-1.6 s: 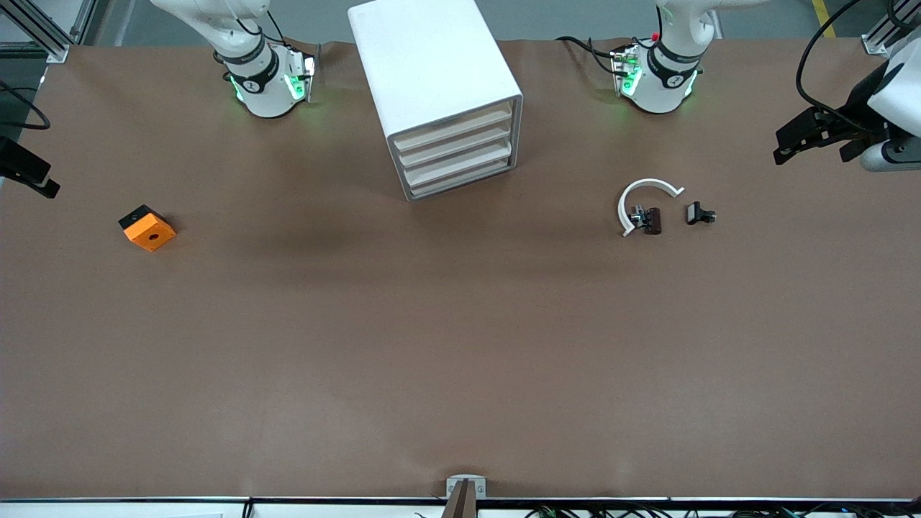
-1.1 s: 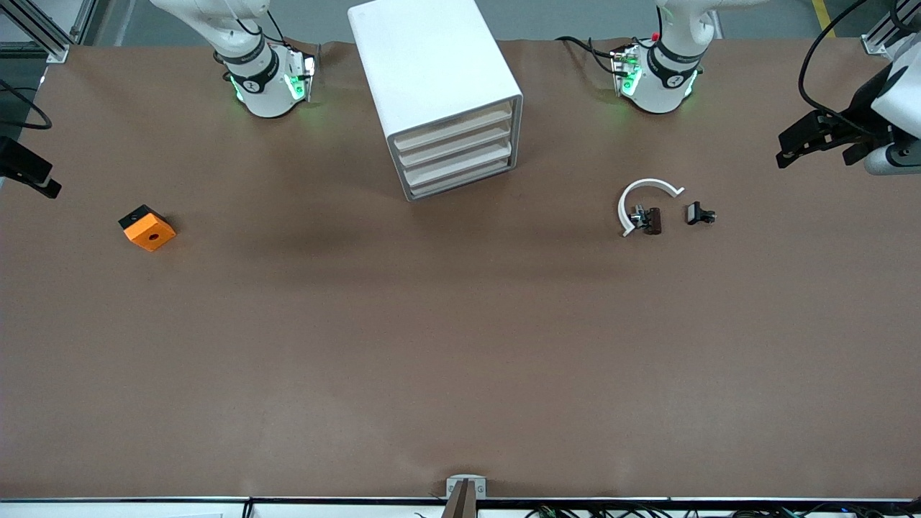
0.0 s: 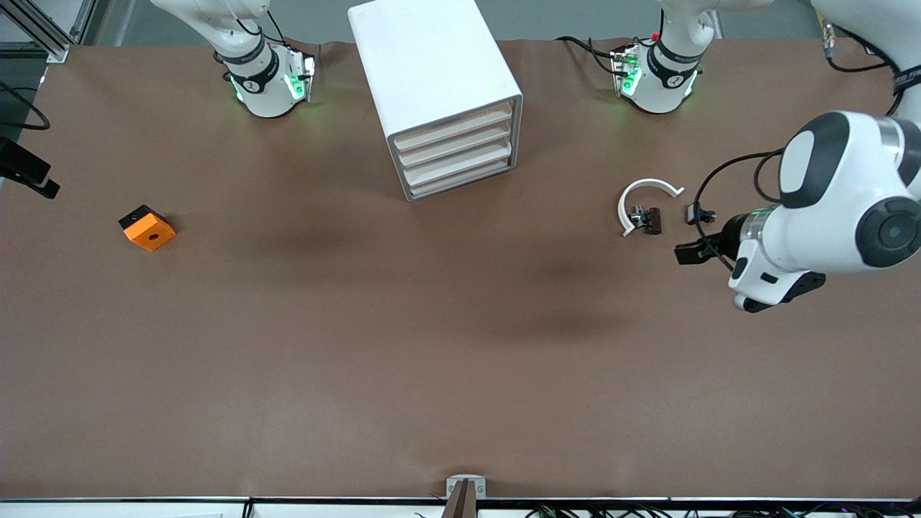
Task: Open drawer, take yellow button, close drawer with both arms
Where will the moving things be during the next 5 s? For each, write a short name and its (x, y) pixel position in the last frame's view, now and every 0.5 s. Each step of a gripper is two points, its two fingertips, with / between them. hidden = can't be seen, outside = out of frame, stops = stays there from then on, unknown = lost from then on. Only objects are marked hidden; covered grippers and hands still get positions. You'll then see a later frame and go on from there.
white top drawer: (442, 86) (442, 86) (442, 86) (442, 86) (442, 86) (442, 86) (442, 86) (442, 86) (445, 94) (448, 105) (454, 119)
robot's left gripper: (679, 250)/(723, 231) (650, 269)/(675, 231) (595, 248)/(610, 207) (556, 219)/(563, 180) (510, 192)/(518, 154) (491, 173)/(495, 139) (479, 163)/(481, 132) (467, 145)/(469, 117) (464, 134)/(465, 115) (466, 126)/(466, 121) (482, 156)/(482, 151)
robot's right gripper: outside/(55, 193) outside/(55, 193) outside/(55, 194) (25, 194)/(89, 199) (122, 209)/(179, 218) (204, 195)/(257, 209) (287, 158)/(333, 181) (339, 148)/(379, 176) (363, 146)/(400, 177) (380, 144)/(415, 176) (400, 143)/(431, 178)

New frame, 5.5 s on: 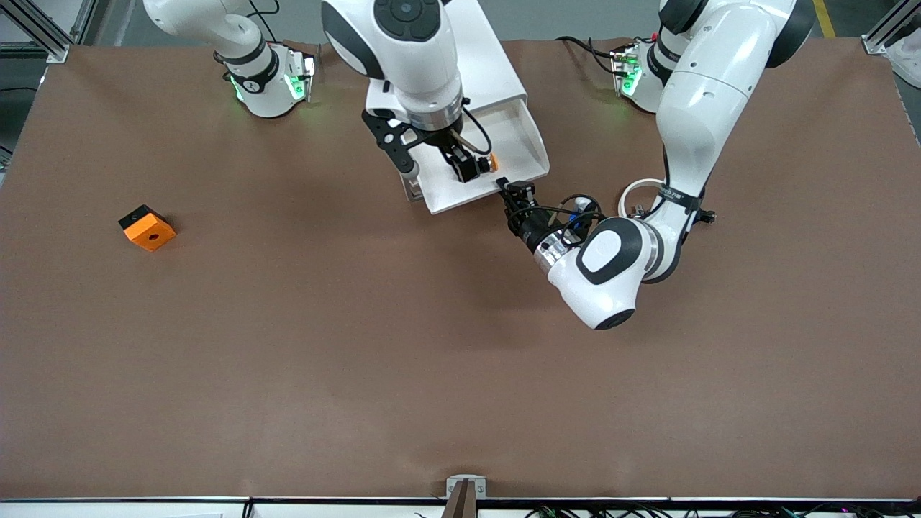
white top drawer: (471, 148) (470, 153) (465, 155) (465, 155) (465, 155) (465, 155) (465, 155) (464, 152) (460, 142) (457, 132) (449, 108)
yellow push button with dark body: (481, 165) (477, 173) (471, 176) (471, 177) (471, 179) (461, 183) (407, 194) (315, 215) (261, 246) (206, 277) (182, 285)
robot's left gripper: (498, 184)/(499, 179) (505, 196)/(506, 186) (528, 235)/(536, 199) (565, 268)/(575, 226) (609, 285)/(618, 237) (619, 273)/(643, 231) (562, 269)/(599, 240) (514, 258)/(550, 234) (479, 218)/(516, 201) (458, 195)/(496, 182) (438, 167)/(476, 156)
robot's right gripper: (435, 140)/(462, 176) (450, 150)/(475, 185) (450, 159)/(472, 195) (456, 162)/(478, 197) (458, 169)/(474, 193) (459, 179)/(468, 194) (399, 189)/(415, 203) (286, 228)/(307, 234) (233, 261)/(255, 263) (188, 292)/(208, 291) (176, 293)/(195, 292)

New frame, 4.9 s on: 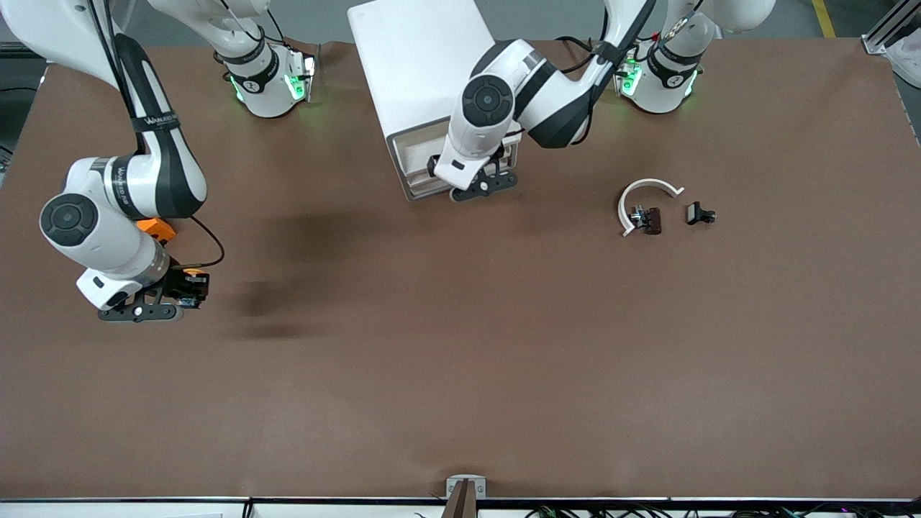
white top drawer: (450, 114) (443, 91) stops
yellow push button with dark body: (190, 286) (162, 282) (179, 292) (184, 296) stops
robot's left gripper: (441, 172)/(480, 161) (434, 159)/(471, 147) (431, 150)/(468, 136) (453, 191)/(489, 172) (546, 271)/(580, 244) (641, 294)/(679, 267) (725, 257)/(770, 236) (756, 210)/(808, 198) (759, 189)/(815, 184) (763, 182)/(820, 177) (768, 179)/(825, 173)
robot's right gripper: (181, 297)/(200, 296) (154, 288)/(172, 287) (171, 295)/(188, 295) (175, 301)/(192, 301) (171, 305)/(198, 304) (144, 306)/(187, 303) (135, 287)/(184, 282) (149, 266)/(197, 261) (124, 234)/(178, 230) (77, 213)/(137, 210) (56, 208)/(117, 207)

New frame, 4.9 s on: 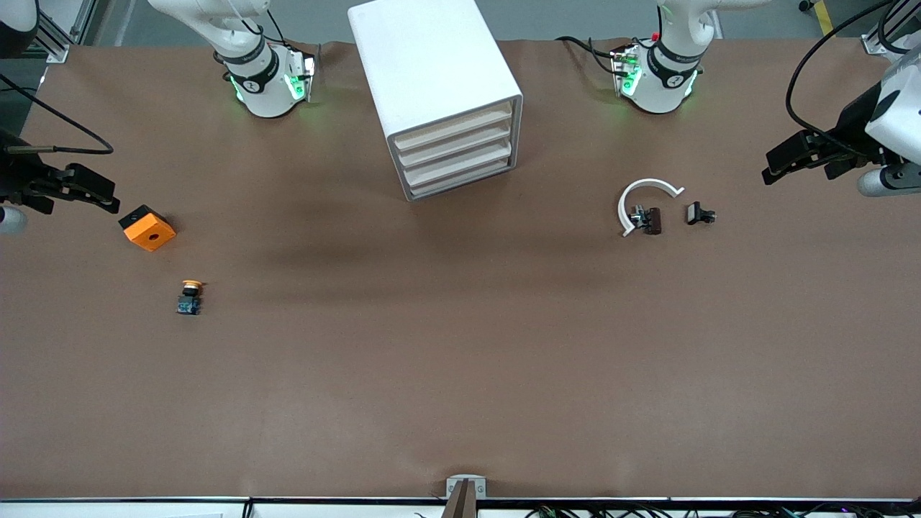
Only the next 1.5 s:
robot's left gripper: (767, 179)/(824, 174) (773, 167)/(833, 162) (777, 162)/(838, 158) unknown

